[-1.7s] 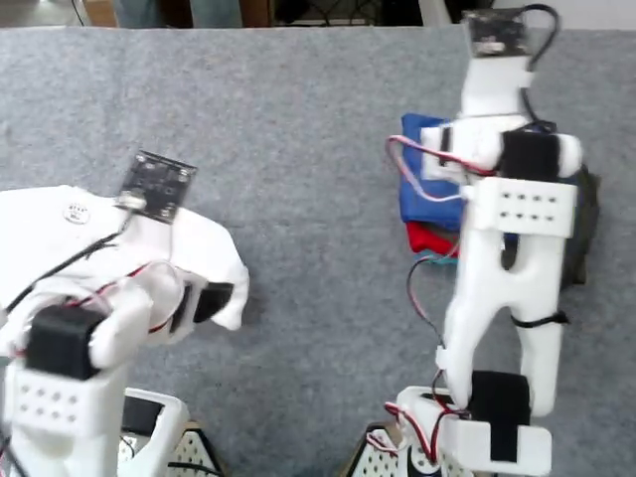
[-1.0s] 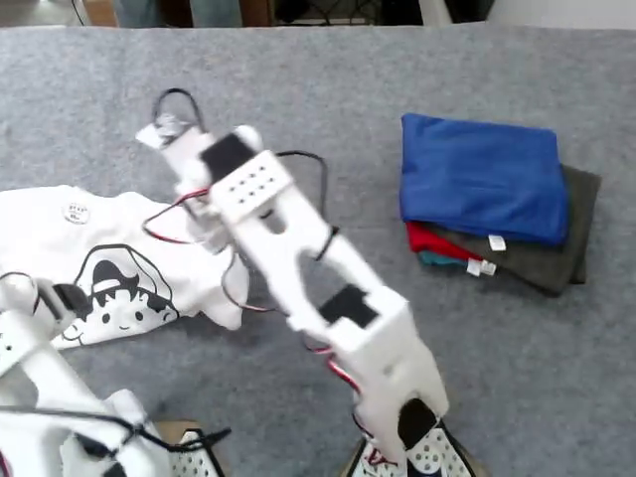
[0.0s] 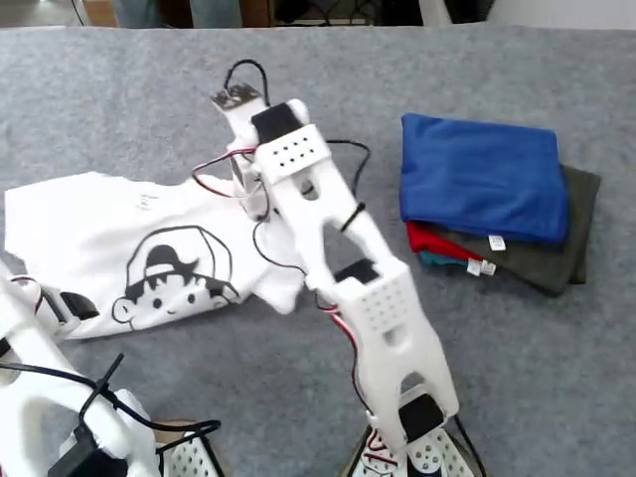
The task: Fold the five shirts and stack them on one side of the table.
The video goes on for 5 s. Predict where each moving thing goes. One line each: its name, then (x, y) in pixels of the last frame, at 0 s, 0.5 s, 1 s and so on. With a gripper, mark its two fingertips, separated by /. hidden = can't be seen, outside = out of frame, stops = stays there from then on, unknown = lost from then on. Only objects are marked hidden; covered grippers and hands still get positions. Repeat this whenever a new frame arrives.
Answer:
white T-shirt with cartoon print: (154, 250) (194, 268) (234, 286) (236, 282) (238, 278) (244, 276) (263, 281) (281, 286) stops
left gripper: (99, 314)/(91, 319) (85, 318)/(77, 321) (71, 322)/(64, 323) (72, 321)/(65, 322) (74, 321)/(67, 322) (77, 315)/(70, 316) (86, 291)/(79, 291) (94, 266)/(88, 265) (94, 264)/(88, 263) (92, 274)/(86, 273) (91, 277)/(85, 275)
right gripper: (262, 215)/(270, 212) (310, 251)/(318, 248) (358, 288)/(366, 285) (322, 257)/(329, 254) (285, 226)/(293, 223) (265, 205)/(273, 201) (306, 219)/(314, 215) (347, 233)/(356, 229) (293, 190)/(325, 179) (275, 181)/(308, 168) (271, 186)/(292, 175)

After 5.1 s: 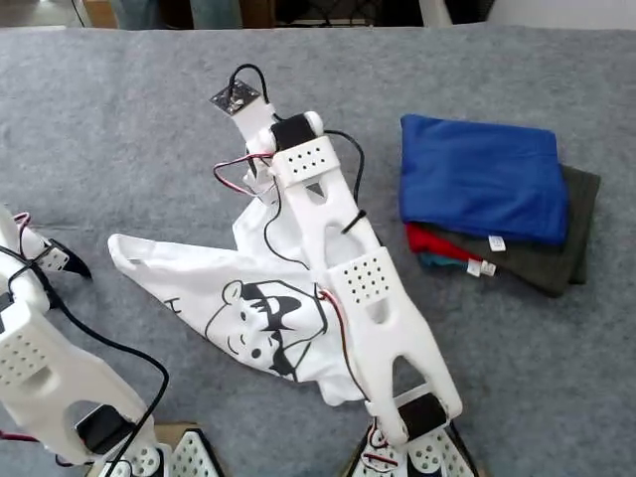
white T-shirt with cartoon print: (281, 289) (281, 289) (282, 284) (285, 273) (285, 270) (285, 270) (284, 269) (273, 260) (222, 218) (219, 200) (241, 224)
left gripper: (91, 277)/(85, 275) (91, 277)/(85, 275) (89, 278)/(84, 276) (125, 233)/(90, 245) (137, 233)/(98, 250) (129, 243)/(106, 250) (122, 244)/(110, 248) (117, 244)/(112, 247) outside outside outside
right gripper: (270, 187)/(288, 177) (273, 184)/(280, 180) (283, 169)/(290, 166) (317, 129)/(325, 127) (324, 121)/(332, 119) (324, 121)/(332, 119) (324, 121)/(332, 119) (322, 108)/(331, 105) (315, 42)/(327, 36) (362, 8)/(382, 3) (399, 2)/(430, 0)

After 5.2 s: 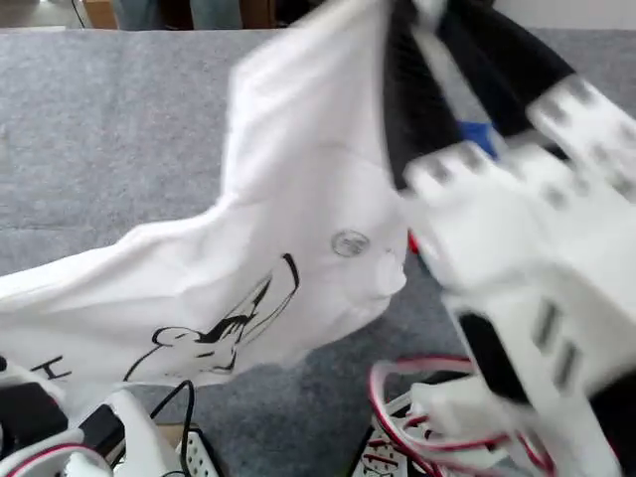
white T-shirt with cartoon print: (248, 241) (224, 211) (234, 256) (195, 209) (186, 191) (194, 209) (198, 229) (200, 246) (197, 253) stops
left gripper: outside outside outside (2, 169)/(0, 175) (7, 132)/(2, 137) (40, 165)/(34, 169) (62, 224)/(56, 229) (78, 283)/(72, 287) (81, 317)/(74, 321) (67, 322)/(56, 328) (51, 322)/(35, 331)
right gripper: (402, 2)/(437, 0) (346, 4)/(386, 0) (331, 22)/(372, 14) (266, 7)/(282, 2) (248, 8)/(259, 3) (264, 72)/(273, 67) (273, 142)/(282, 138) (282, 208)/(290, 204) (305, 262)/(313, 258) (309, 275)/(323, 268) (307, 278)/(328, 268)

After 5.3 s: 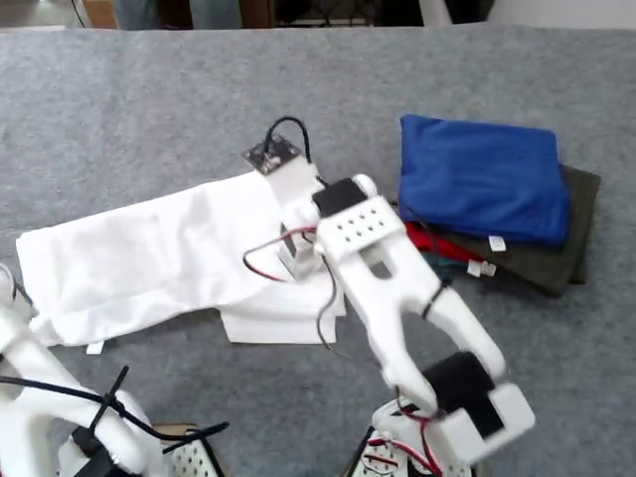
left gripper: (42, 323)/(22, 333) (78, 280)/(52, 296) (72, 286)/(48, 300) (72, 286)/(48, 300) (72, 286)/(48, 300) (72, 286)/(48, 300) (66, 278)/(42, 293) (61, 269)/(37, 287) (56, 260)/(32, 280) (69, 279)/(47, 295) (84, 306)/(62, 318)
right gripper: (306, 280)/(332, 268) (266, 281)/(296, 266) (268, 291)/(288, 280) (277, 334)/(295, 324) (292, 331)/(302, 325) (278, 343)/(287, 337) (288, 291)/(297, 286) (298, 239)/(308, 234) (308, 187)/(318, 183) (314, 189)/(324, 185) (318, 193)/(328, 189)

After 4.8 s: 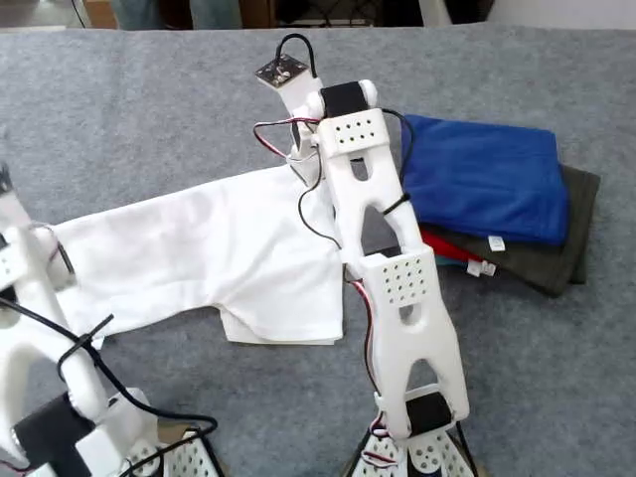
white T-shirt with cartoon print: (196, 254) (195, 255) (195, 255) (195, 255) (195, 255) (195, 255) (195, 256) (194, 257) (194, 257) (191, 257) (181, 253)
left gripper: (78, 290)/(56, 303) (83, 322)/(60, 333) (80, 328)/(57, 340) (54, 310)/(34, 323) (45, 304)/(25, 317) stops
right gripper: (318, 191)/(328, 187) (315, 198)/(325, 194) (316, 196)/(326, 192) (301, 226)/(311, 222) (270, 294)/(280, 288) (249, 332)/(259, 326) (264, 328)/(272, 322) (283, 346)/(295, 335) (291, 357)/(302, 343) (298, 330)/(304, 324) (280, 272)/(286, 266)

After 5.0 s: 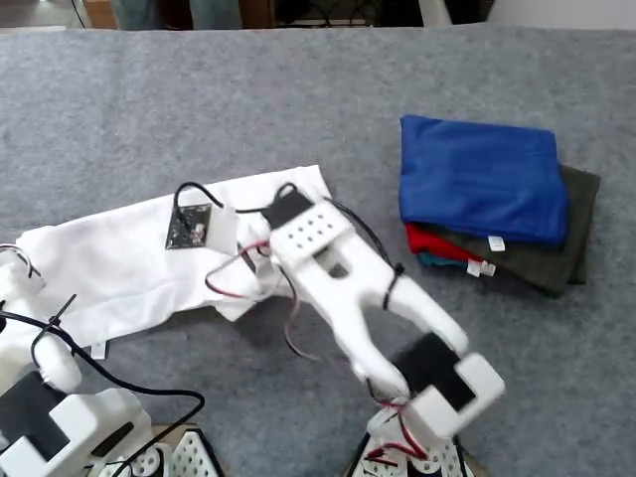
left gripper: (48, 307)/(27, 321) (48, 307)/(27, 321) (48, 307)/(27, 321) (48, 307)/(27, 321) (48, 307)/(27, 321) (48, 307)/(27, 321) (48, 307)/(27, 321) (48, 307)/(27, 321) (48, 307)/(27, 321) (44, 288)/(23, 306) (42, 275)/(18, 293)
right gripper: (280, 272)/(286, 266) (260, 244)/(266, 238) (262, 231)/(270, 223) (262, 235)/(272, 223) (261, 242)/(273, 228) (261, 250)/(273, 236) (253, 260)/(262, 249) (234, 256)/(243, 247) (230, 240)/(239, 232) (249, 220)/(258, 212) (269, 209)/(278, 201)

